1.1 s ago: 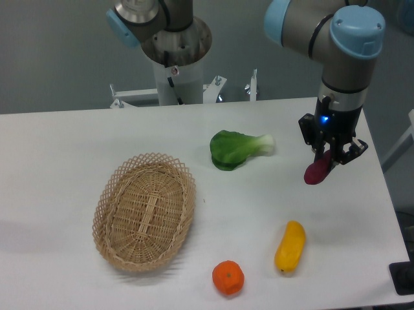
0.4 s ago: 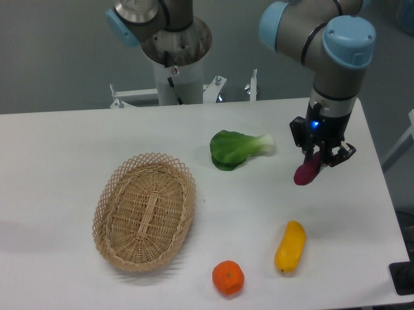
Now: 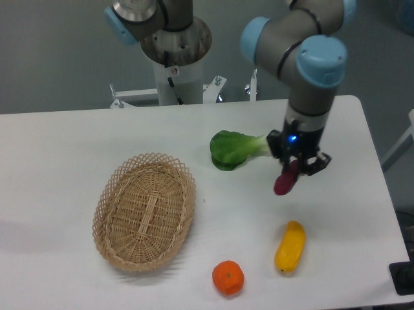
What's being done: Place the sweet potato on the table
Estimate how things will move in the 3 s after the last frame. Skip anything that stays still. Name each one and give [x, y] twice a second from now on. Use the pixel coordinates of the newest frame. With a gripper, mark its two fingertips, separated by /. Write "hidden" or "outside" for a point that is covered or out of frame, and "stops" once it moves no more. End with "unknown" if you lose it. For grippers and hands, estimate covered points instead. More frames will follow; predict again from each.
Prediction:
purple sweet potato: [288, 176] [249, 197] [228, 215] [226, 222] stops
gripper: [292, 177]/[287, 175] [248, 195]/[242, 194] [231, 215]/[226, 214] [230, 222]/[222, 219] [250, 228]/[216, 217] [272, 231]/[232, 222] [307, 192]/[266, 180]

